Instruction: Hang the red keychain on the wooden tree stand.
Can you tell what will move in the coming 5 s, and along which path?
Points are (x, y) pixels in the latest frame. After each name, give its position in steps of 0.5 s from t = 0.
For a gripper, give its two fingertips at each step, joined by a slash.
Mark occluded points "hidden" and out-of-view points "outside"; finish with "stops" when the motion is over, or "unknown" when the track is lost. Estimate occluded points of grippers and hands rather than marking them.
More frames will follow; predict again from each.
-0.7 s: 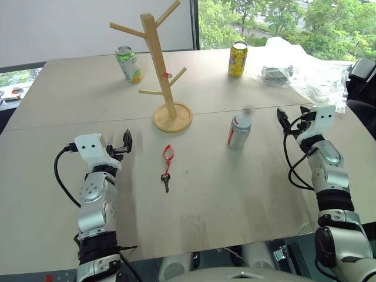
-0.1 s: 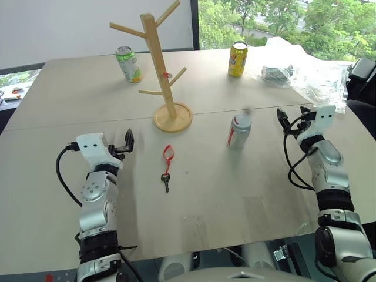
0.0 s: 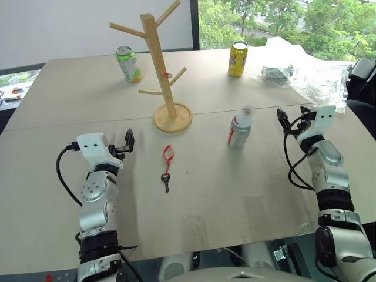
silver soda can: (239, 132) (239, 132) (239, 132) (241, 130) (301, 122) (346, 117) (348, 119) (350, 120) (353, 122) stops
left gripper: (96, 134)/(130, 128) (147, 150)/(172, 162) (197, 167)/(214, 195) (197, 166)/(215, 194) (197, 157)/(216, 183) (197, 151)/(217, 175) (198, 150)/(217, 174) (187, 145)/(209, 163) (160, 138)/(187, 141) (151, 158)/(179, 158) (152, 164)/(179, 164)
right gripper: (278, 107)/(301, 106) (254, 119)/(273, 110) (230, 131)/(246, 115) (229, 133)/(242, 125) (290, 123)/(306, 119) (335, 116)/(354, 114) (338, 110)/(361, 109) (314, 112)/(336, 106) (253, 150)/(263, 131) (247, 173)/(253, 150) (244, 175)/(251, 152)

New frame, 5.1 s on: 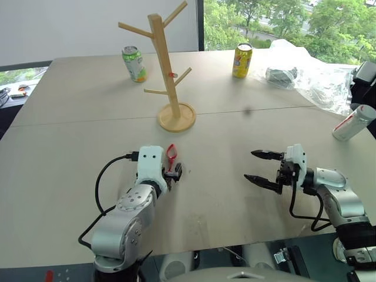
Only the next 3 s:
red keychain with key: (170, 167) (170, 167) (169, 166) (155, 136) (164, 91) (173, 88) (176, 87)
left gripper: (153, 164)/(180, 164) (155, 162)/(180, 160) (164, 160)/(171, 159) (153, 131)/(157, 131) (162, 89)/(166, 89) (171, 86)/(175, 86) (176, 86)/(180, 86)
right gripper: (244, 175)/(251, 152) (244, 174)/(251, 152) (243, 173)/(251, 152) (242, 156)/(251, 134) (240, 115)/(250, 91) (240, 105)/(250, 81) (240, 103)/(250, 80)

